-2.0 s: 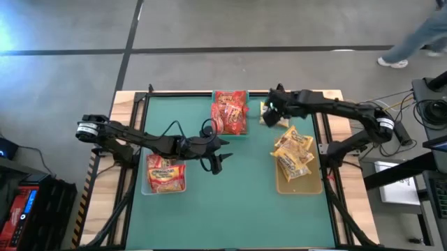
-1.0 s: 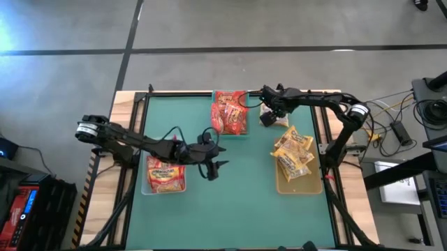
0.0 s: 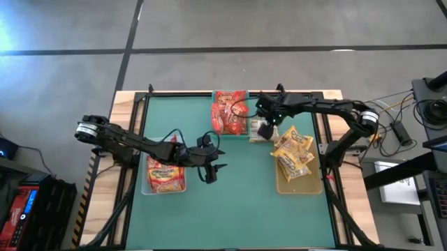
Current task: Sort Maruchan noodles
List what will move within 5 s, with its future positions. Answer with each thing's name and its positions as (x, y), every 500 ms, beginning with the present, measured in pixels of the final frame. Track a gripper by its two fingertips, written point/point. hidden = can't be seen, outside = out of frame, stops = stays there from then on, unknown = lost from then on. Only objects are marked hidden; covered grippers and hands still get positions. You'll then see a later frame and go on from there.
yellow noodle packet with white label: (264, 130) (262, 137) (259, 155) (259, 169) (257, 170) (254, 170) (250, 170) stops
tan tray of yellow packets: (298, 165) (299, 167) (300, 175) (301, 179) stops
robot's left gripper: (225, 154)/(227, 163) (225, 154)/(227, 163) (225, 154)/(227, 163) (224, 154)/(226, 163) (223, 155)/(226, 163) (224, 160)/(227, 167) (228, 162)/(232, 168) (226, 161)/(231, 166) (225, 161)/(230, 166) (230, 161)/(235, 165) (235, 160)/(239, 164)
robot's right gripper: (263, 132)/(266, 125) (265, 131)/(270, 125) (259, 159)/(260, 153) (258, 171)/(259, 164) (247, 176)/(247, 168) (256, 179)/(257, 170) (253, 180)/(254, 171) (253, 180)/(254, 171) (254, 178)/(255, 169) (257, 179)/(258, 170) (257, 179)/(258, 170)

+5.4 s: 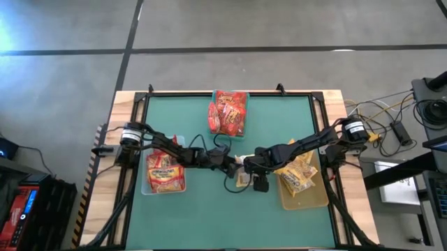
yellow noodle packet with white label: (247, 170) (247, 171) (246, 173) (246, 176) (248, 180) (249, 183) (251, 182) (254, 182) (263, 184) (278, 188) (294, 191)
robot's left gripper: (237, 161)/(241, 165) (241, 163)/(244, 168) (242, 165)/(244, 168) (243, 171)/(244, 173) (245, 173)/(245, 174) (247, 174)/(247, 175) (249, 172)/(249, 173) (249, 173)/(249, 174) (246, 174)/(245, 179) (242, 171)/(242, 176) (243, 168)/(242, 174)
robot's right gripper: (254, 180)/(254, 171) (252, 180)/(253, 171) (255, 182)/(256, 173) (253, 172)/(254, 162) (253, 172)/(255, 160) (252, 179)/(254, 166) (249, 184)/(250, 172) (251, 183)/(251, 177) (259, 182)/(259, 177) (276, 174)/(276, 169) (292, 184)/(295, 179)

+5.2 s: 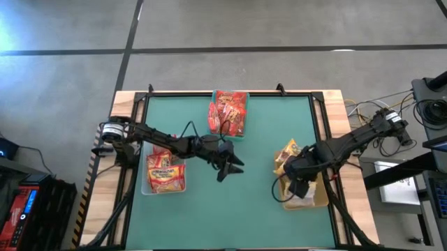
robot's left gripper: (244, 166)/(243, 171) (230, 152)/(230, 158) (193, 138)/(192, 144) (187, 139)/(187, 145) (190, 138)/(190, 144) (191, 140)/(192, 146) (191, 140)/(192, 146) (191, 141)/(192, 147) (190, 140)/(190, 146) (177, 130)/(176, 137) (161, 124)/(160, 131)
robot's right gripper: (299, 190)/(303, 182) (280, 166)/(282, 156) (276, 158)/(277, 148) (275, 158)/(276, 148) (273, 160)/(274, 151) (273, 162)/(274, 153) (274, 165)/(274, 156) (274, 161)/(274, 152) (274, 161)/(274, 152) (280, 154)/(280, 145) (287, 149)/(285, 141)

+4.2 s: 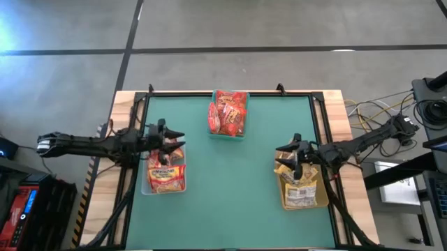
robot's left gripper: (185, 136)/(186, 142) (169, 127)/(168, 133) (158, 123)/(156, 130) (161, 125)/(160, 132) (164, 126)/(163, 133) (168, 126)/(168, 132) (172, 128)/(172, 134) (176, 130)/(176, 136) (180, 132)/(180, 138) (182, 134)/(183, 140) (185, 136)/(185, 141)
robot's right gripper: (276, 159)/(276, 150) (282, 153)/(282, 144) (290, 147)/(288, 139) stops

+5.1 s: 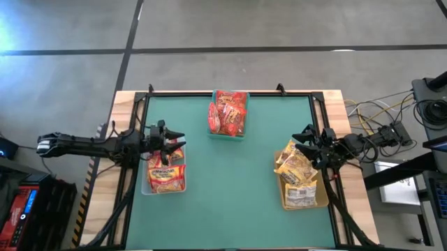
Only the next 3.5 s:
robot's left gripper: (185, 136)/(186, 142) (187, 138)/(188, 144) (189, 141)/(190, 147) (190, 144)/(192, 150) (191, 147)/(192, 152) stops

